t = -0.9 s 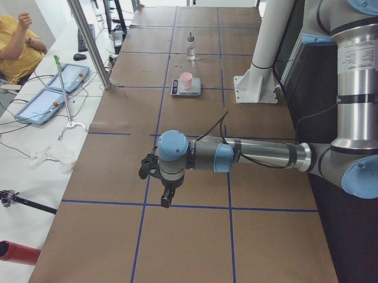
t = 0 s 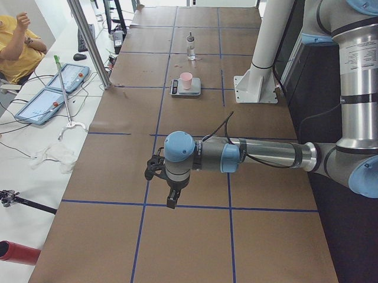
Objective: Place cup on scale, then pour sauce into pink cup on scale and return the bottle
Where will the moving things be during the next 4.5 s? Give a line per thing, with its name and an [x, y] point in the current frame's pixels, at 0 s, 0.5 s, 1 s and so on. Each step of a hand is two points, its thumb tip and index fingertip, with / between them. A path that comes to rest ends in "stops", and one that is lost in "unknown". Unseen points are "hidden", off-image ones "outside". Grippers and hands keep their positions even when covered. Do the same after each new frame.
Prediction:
human hand: [25, 14]/[27, 15] [25, 14]/[27, 15] [22, 14]/[24, 15] [19, 14]/[21, 15] [19, 14]/[21, 15] [19, 14]/[21, 15] [7, 7]/[8, 6] outside outside outside

